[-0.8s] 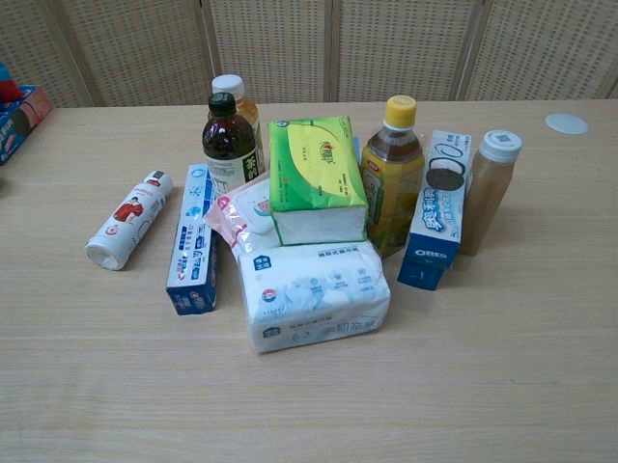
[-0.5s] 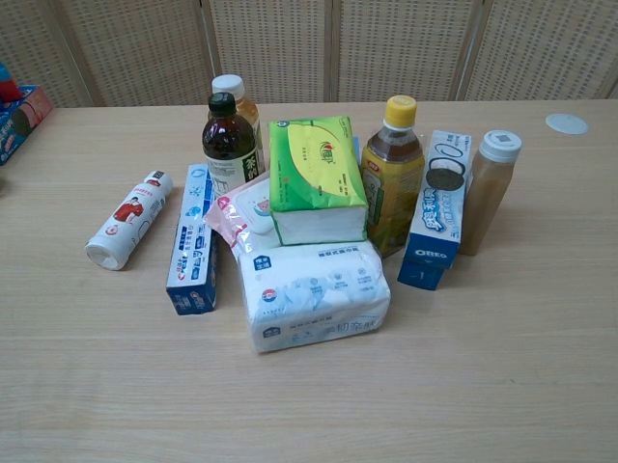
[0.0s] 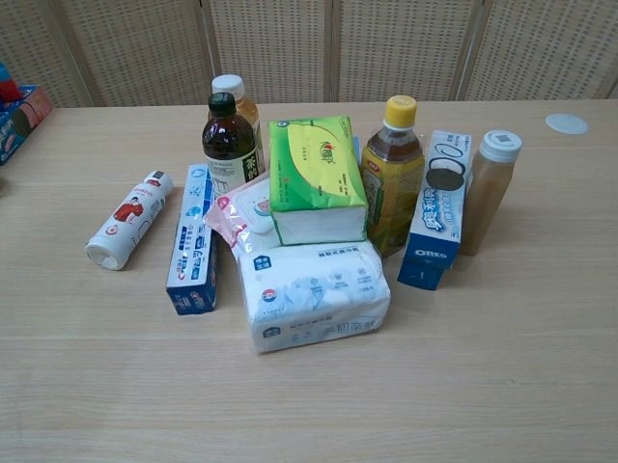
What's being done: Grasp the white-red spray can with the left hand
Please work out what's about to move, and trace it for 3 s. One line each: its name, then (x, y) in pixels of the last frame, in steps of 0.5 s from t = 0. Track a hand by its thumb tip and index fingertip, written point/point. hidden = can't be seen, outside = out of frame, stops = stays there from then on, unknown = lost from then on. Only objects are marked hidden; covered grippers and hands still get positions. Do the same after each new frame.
white-red spray can: (128, 221) (128, 221) (128, 221) (128, 221) (128, 221) (127, 205) (85, 125)
left robot hand: outside (0, 174)/(63, 142) (39, 204)/(122, 174) (78, 234)/(181, 205) (95, 241)/(181, 216) (94, 233)/(154, 212) (48, 163)/(112, 134)

